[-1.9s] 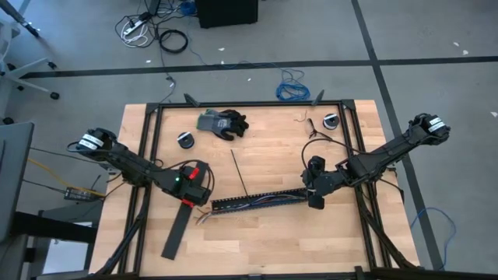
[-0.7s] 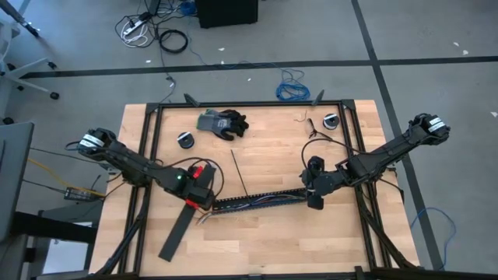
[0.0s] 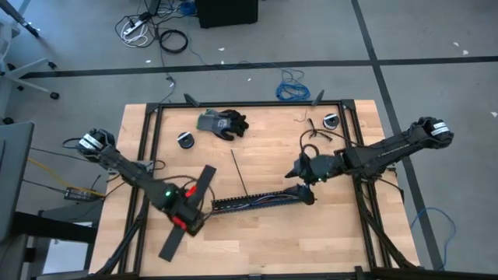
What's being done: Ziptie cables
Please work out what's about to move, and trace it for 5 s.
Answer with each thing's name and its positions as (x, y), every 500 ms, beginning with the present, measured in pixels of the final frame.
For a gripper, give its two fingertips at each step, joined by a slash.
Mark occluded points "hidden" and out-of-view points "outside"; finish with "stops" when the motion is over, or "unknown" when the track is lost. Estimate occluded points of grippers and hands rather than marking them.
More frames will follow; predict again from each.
flat black duct cover: (188, 212) (188, 212) (188, 212) (190, 206) (196, 196) (207, 183) (218, 169) (243, 156) (247, 157) (245, 161) (244, 162)
robot's left gripper: (183, 222)/(183, 222) (174, 247)/(174, 247) (171, 239)/(171, 239) (172, 231)/(172, 231) (172, 213)/(172, 213) (181, 196)/(181, 196) (198, 175)/(198, 175) (220, 163)/(220, 163) (224, 168)/(224, 168) (224, 165)/(224, 165) (222, 150)/(222, 150)
robot's right gripper: (285, 191)/(284, 178) (279, 180)/(279, 169) (280, 182)/(279, 171) (279, 181)/(278, 170) (278, 181)/(277, 170) (278, 181)/(277, 169) (277, 171)/(276, 159) (276, 160)/(277, 149) (283, 150)/(285, 141) (277, 139)/(278, 131) (260, 138)/(260, 130)

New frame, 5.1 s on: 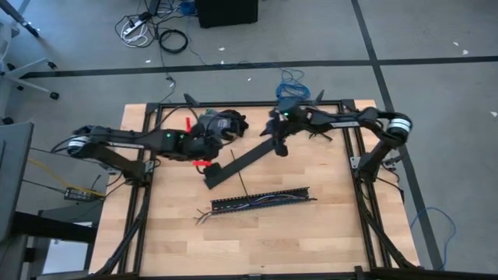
robot's left gripper: (218, 150)/(218, 150) (210, 151)/(210, 151) (210, 149)/(210, 149) (211, 145)/(211, 145) (209, 136)/(209, 136) (213, 136)/(213, 136) (212, 142)/(214, 147) (204, 140)/(209, 151) (212, 149)/(217, 159) (226, 180)/(226, 192) (224, 192)/(223, 203)
robot's right gripper: (260, 144)/(259, 136) (261, 152)/(258, 146) (261, 158)/(257, 151) (254, 157)/(250, 148) (255, 158)/(252, 147) (245, 155)/(242, 140) (244, 155)/(241, 141) (254, 168)/(248, 156) (254, 169)/(248, 157) (265, 163)/(261, 151) (263, 162)/(260, 150)

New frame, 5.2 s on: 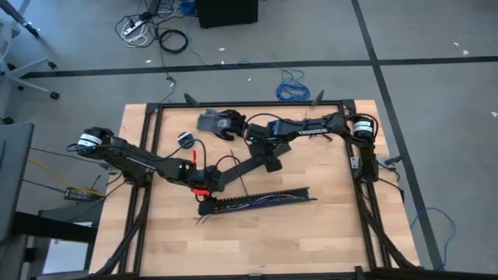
black slotted cable duct with wires: (261, 201) (254, 201) (247, 202) (231, 189) (222, 192) (222, 195) stops
black zip tie: (240, 176) (234, 175) (227, 175) (209, 168) (200, 170) stops
robot's left gripper: (222, 193)/(221, 203) (216, 199)/(216, 203) (200, 200)/(200, 200) (185, 189)/(185, 189) (174, 198)/(174, 198) (166, 194)/(168, 201) (199, 182)/(200, 191) (206, 174)/(207, 183) stops
robot's right gripper: (263, 161)/(260, 150) (263, 161)/(260, 150) (265, 161)/(262, 150) (265, 157)/(263, 147) (262, 156)/(260, 145) (259, 159)/(255, 148) (251, 164)/(247, 153) (250, 165)/(245, 154) (252, 165)/(247, 154) (256, 167)/(252, 157) (256, 166)/(252, 156)

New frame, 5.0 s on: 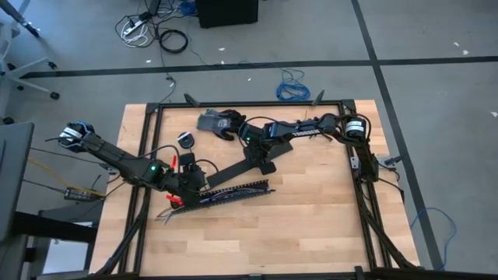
flat black duct cover: (249, 165) (250, 164) (263, 159) (272, 151) stops
robot's left gripper: (206, 174)/(207, 183) (206, 174)/(207, 183) (205, 174)/(206, 183) (202, 174)/(203, 182) (198, 167)/(199, 176) (201, 167)/(202, 176) stops
robot's right gripper: (256, 166)/(252, 156) (256, 165)/(253, 155) (269, 164)/(265, 155) (282, 162)/(280, 153) (274, 156)/(272, 147) (241, 155)/(239, 146) (238, 161)/(236, 151) (238, 162)/(235, 149) (239, 159)/(236, 147) (241, 162)/(240, 150) (245, 162)/(243, 152)

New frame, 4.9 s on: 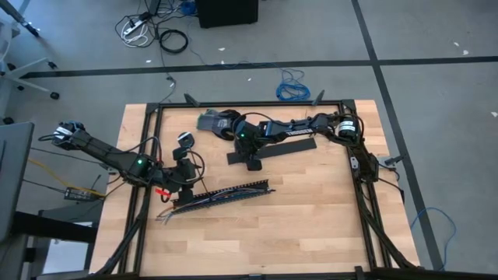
black slotted cable duct with wires: (222, 196) (222, 196) (222, 196) (222, 196) (220, 196) (213, 197) (205, 198) stops
black zip tie: (200, 173) (200, 173) (200, 173) (200, 173) (199, 173) (195, 172) stops
robot's left gripper: (202, 168)/(203, 177) (215, 178)/(216, 187) (227, 183)/(227, 192) (228, 184)/(228, 193) (225, 187)/(225, 192) (217, 193)/(217, 193) (210, 191)/(210, 191) (206, 186)/(206, 194) (212, 185)/(212, 195) (223, 189)/(222, 200) (228, 188)/(227, 199)

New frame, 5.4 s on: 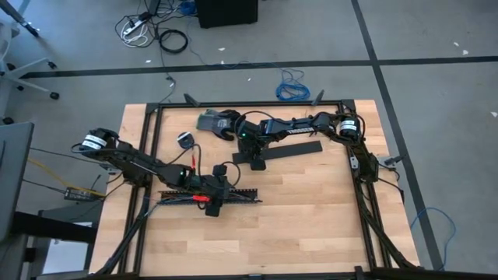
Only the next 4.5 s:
flat black duct cover: (277, 152) (277, 152) (277, 152) (277, 152) (277, 152) (277, 152) (278, 151) (279, 151) (283, 151) (288, 151)
robot's left gripper: (235, 189)/(233, 200) (237, 188)/(235, 199) (241, 180)/(241, 199) (243, 184)/(243, 204) (244, 186)/(244, 205) (242, 185)/(243, 203) (241, 188)/(242, 200) (241, 188)/(242, 198) (241, 187)/(242, 197) (240, 182)/(242, 191)

